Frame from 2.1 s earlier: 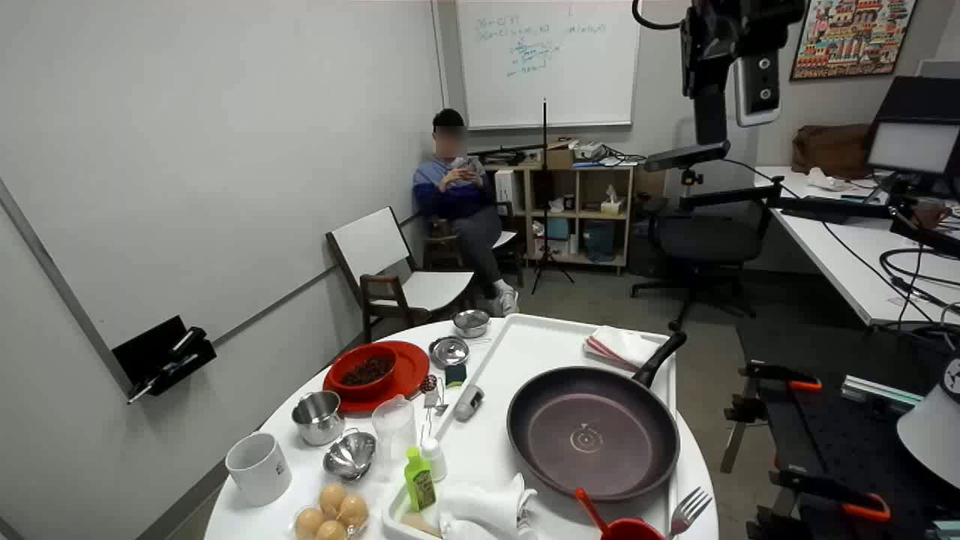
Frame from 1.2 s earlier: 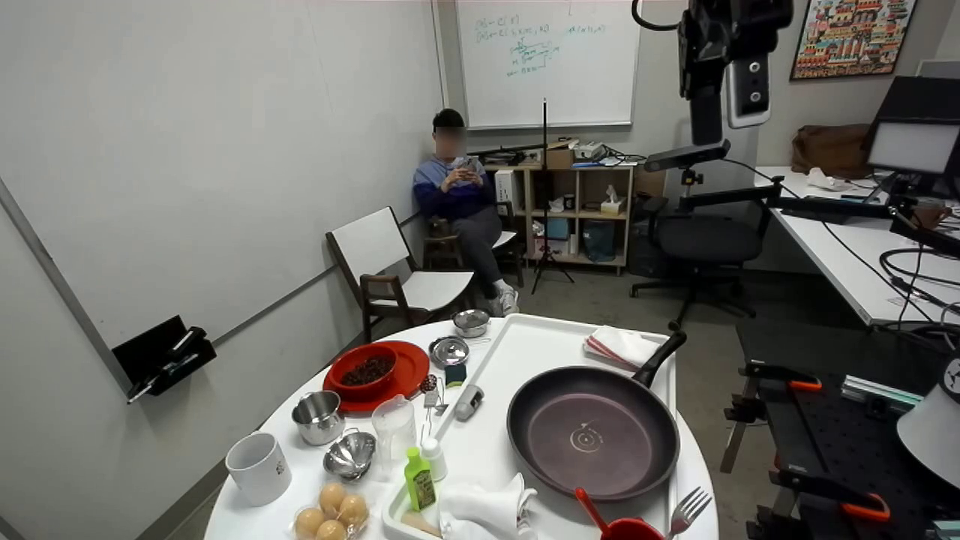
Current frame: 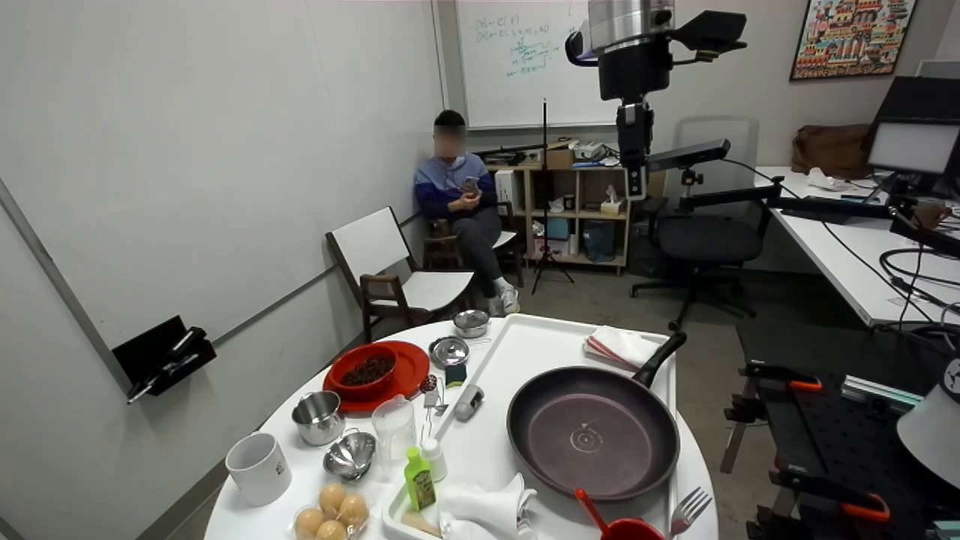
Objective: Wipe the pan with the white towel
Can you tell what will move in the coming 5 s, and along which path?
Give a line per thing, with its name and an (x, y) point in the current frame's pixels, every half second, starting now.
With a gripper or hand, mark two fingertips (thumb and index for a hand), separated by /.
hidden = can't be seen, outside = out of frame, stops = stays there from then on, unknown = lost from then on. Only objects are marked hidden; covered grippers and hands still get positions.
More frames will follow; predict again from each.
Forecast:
hand on the left: (468, 195)/(477, 198) (459, 195)/(467, 199) (462, 199)/(470, 202) (464, 196)/(472, 198) (456, 174)/(463, 177) stops
hand on the right: (475, 192)/(468, 198) (465, 194)/(458, 199) (468, 197)/(461, 202) (471, 194)/(464, 200) (465, 174)/(459, 180) stops
gripper: (639, 184)/(633, 199) (638, 186)/(635, 202) (620, 204)/(615, 224) (608, 230)/(595, 251) (618, 242)/(599, 263) (618, 242)/(598, 264) (621, 276)/(606, 300) (616, 299)/(608, 327) (616, 313)/(611, 341) (615, 319)/(612, 348) (619, 323)/(618, 352)

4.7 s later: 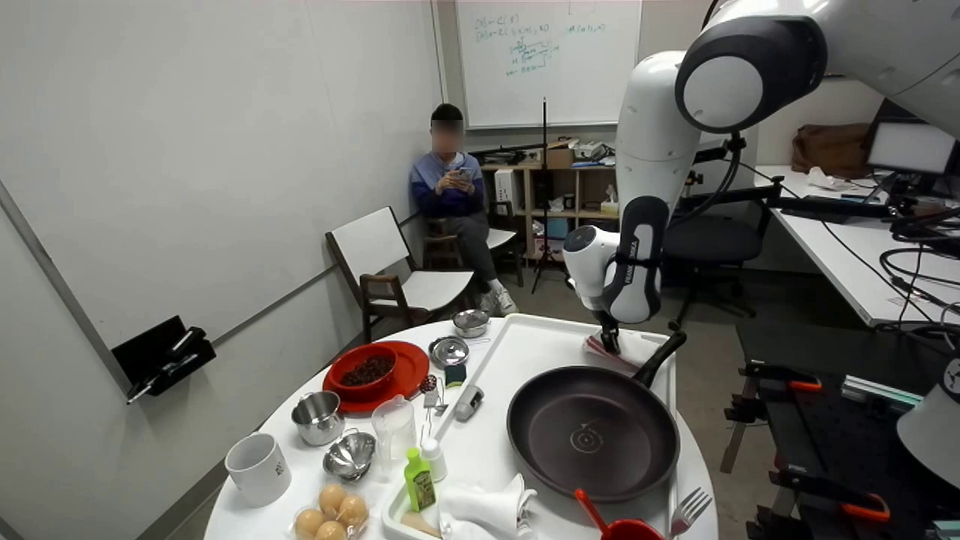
white towel with red stripes: (621, 349) (621, 349) (621, 349) (621, 349) (621, 349) (621, 349) (621, 349) (621, 351) (620, 350) (611, 339) (597, 315)
hand on the left: (454, 175)/(463, 179) (454, 175)/(463, 179) (454, 175)/(463, 179) (454, 175)/(463, 179) (446, 161)/(451, 160) (445, 139)/(447, 134) (470, 127)/(478, 121) (465, 133)/(471, 125) (471, 144)/(475, 137) (470, 171)/(475, 171) (467, 185)/(473, 188)
gripper: (617, 321)/(616, 351) (618, 323)/(618, 353) (623, 330)/(627, 357) (628, 331)/(630, 345) (624, 329)/(627, 343) (617, 326)/(623, 350) (617, 333)/(623, 356) (617, 336)/(622, 355) (620, 341)/(621, 347) (617, 337)/(617, 342) (597, 304)/(597, 308)

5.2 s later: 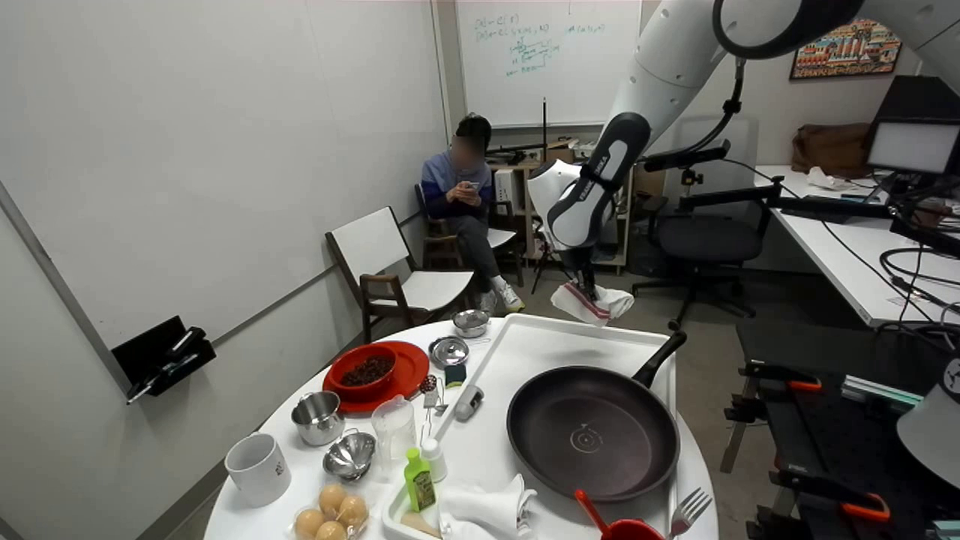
white towel with red stripes: (591, 303) (587, 314) (582, 347) (582, 351) (585, 359) (582, 372) (579, 385) (574, 399) (587, 424) (601, 448) (614, 461)
hand on the left: (466, 187)/(473, 191) (466, 186)/(473, 189) (466, 186)/(473, 189) (462, 172)/(468, 171) (466, 186)/(474, 189) stops
gripper: (595, 294)/(595, 298) (591, 303)/(591, 307) (583, 335)/(585, 340) (584, 341)/(586, 346) (586, 347)/(588, 352) (588, 367)/(590, 372) (590, 373)/(593, 379) (577, 385)/(579, 391) (567, 408)/(569, 413) (577, 448)/(583, 453) (616, 458)/(623, 462)

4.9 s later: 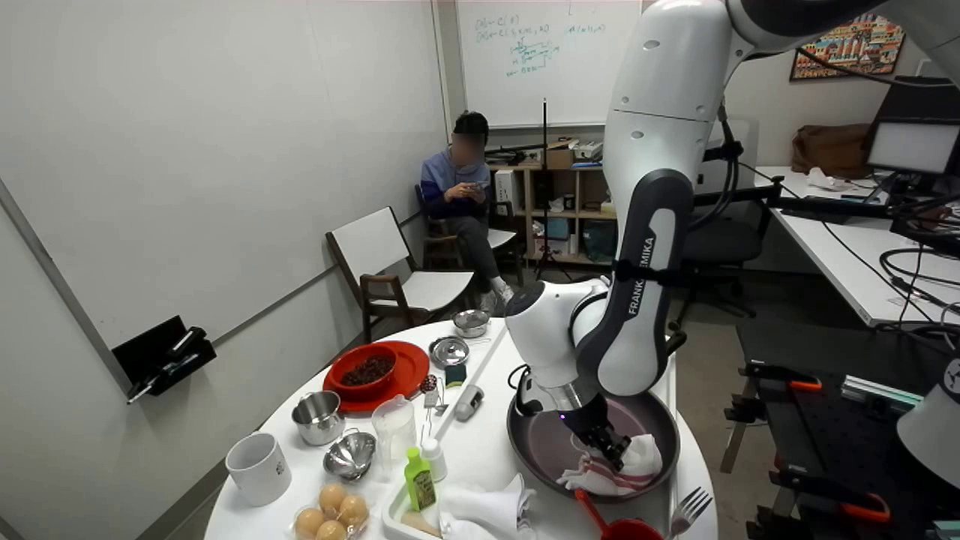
white towel with red stripes: (612, 467) (618, 446) (624, 426) (626, 411) (619, 407) (632, 425) (635, 430) (625, 416) (605, 403) (600, 398) (596, 397)
gripper: (606, 462)/(613, 466) (633, 437)/(640, 440) (636, 412)/(643, 416) (623, 393)/(628, 397) (618, 393)/(623, 397) (628, 412)/(634, 416) (632, 418)/(639, 421) (621, 401)/(627, 405) (600, 385)/(604, 389) stops

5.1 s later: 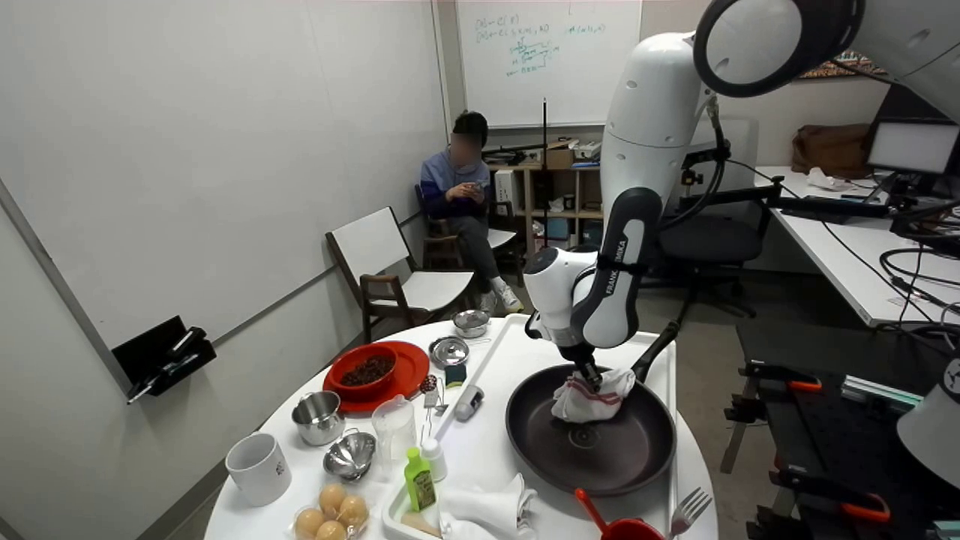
white towel with red stripes: (593, 396) (572, 392) (552, 401) (546, 411) (546, 422) (559, 438) (589, 450) (605, 446) (605, 423) (584, 405) (585, 408)
gripper: (593, 383)/(595, 388) (573, 379)/(576, 384) (556, 390)/(557, 395) (548, 399)/(550, 404) (542, 411)/(545, 417) (554, 427)/(558, 432) (584, 439)/(589, 443) (599, 438)/(605, 442) (601, 412)/(606, 416) (580, 394)/(584, 398) (582, 396)/(586, 400)

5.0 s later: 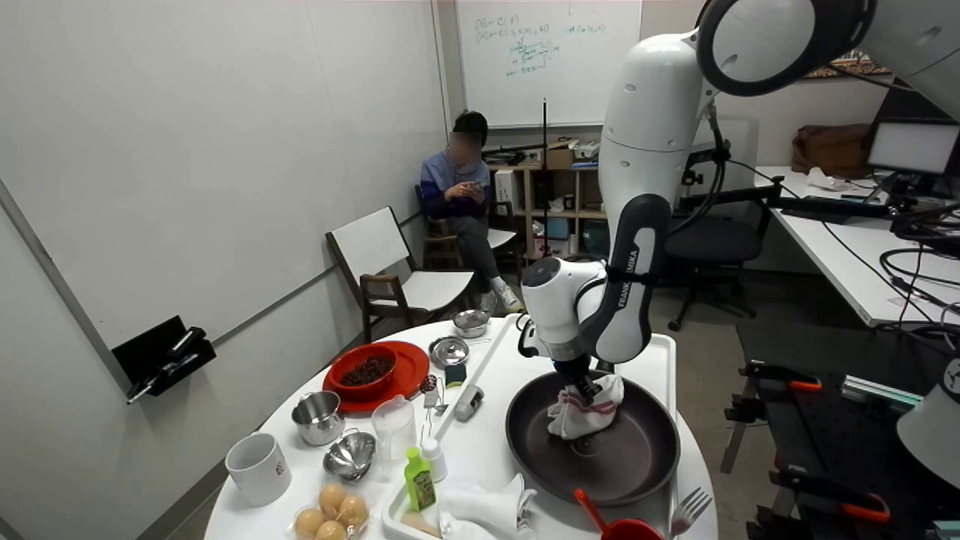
white towel with red stripes: (585, 408) (609, 420) (621, 436) (627, 453) (618, 465) (583, 472) (548, 444) (527, 417) (532, 399) (520, 356) (513, 309)
black frying pan: (593, 432) (593, 432) (593, 433) (591, 435) (585, 440) (576, 441) (575, 440) (572, 437) stops
hand on the left: (465, 185)/(471, 187) (465, 185)/(471, 187) (465, 185)/(471, 187) (465, 185)/(471, 187) (465, 185)/(471, 187) (464, 183)/(470, 186) (449, 167)/(456, 167) (436, 157)/(444, 155) stops
hand on the right: (478, 187)/(473, 192) (478, 187)/(473, 192) (478, 187)/(473, 192) (478, 187)/(473, 192) (478, 187)/(473, 192) (478, 188)/(472, 193) (472, 199)/(463, 204) (468, 208)/(457, 212) stops
gripper: (582, 396)/(586, 400) (601, 407)/(607, 411) (614, 423)/(621, 427) (618, 439)/(625, 442) (610, 454)/(617, 458) (574, 465)/(580, 470) (532, 439)/(537, 445) (524, 404)/(528, 409) (536, 395)/(540, 400) (523, 348)/(525, 353) (521, 296)/(522, 300)

